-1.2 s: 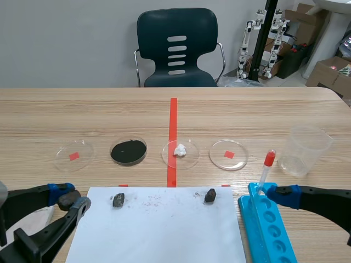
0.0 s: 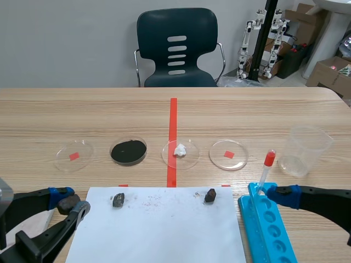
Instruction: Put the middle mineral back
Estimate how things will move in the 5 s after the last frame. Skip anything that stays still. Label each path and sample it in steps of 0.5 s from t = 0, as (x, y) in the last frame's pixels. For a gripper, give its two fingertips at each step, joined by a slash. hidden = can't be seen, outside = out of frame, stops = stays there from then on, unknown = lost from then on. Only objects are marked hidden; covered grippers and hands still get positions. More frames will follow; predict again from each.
dark brown mineral: (69, 204) (108, 203) (147, 201) (164, 197) (165, 201) hidden hidden hidden hidden hidden (168, 208)
robot's left gripper: (72, 196)/(79, 202) (72, 195)/(80, 201) (136, 194)/(142, 200) (163, 186)/(170, 190) (170, 193)/(176, 195) (168, 181)/(174, 183) (164, 192)/(170, 194) (165, 191)/(171, 194) (156, 187)/(181, 197) (149, 184)/(189, 200) (113, 187)/(158, 211)

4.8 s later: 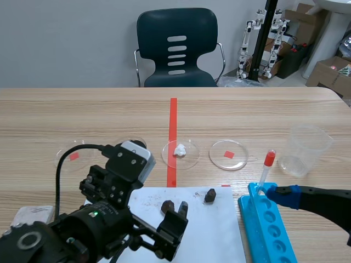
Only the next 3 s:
robot's left gripper: (137, 180)/(180, 202) (79, 180)/(130, 208) (59, 175)/(117, 215) stops

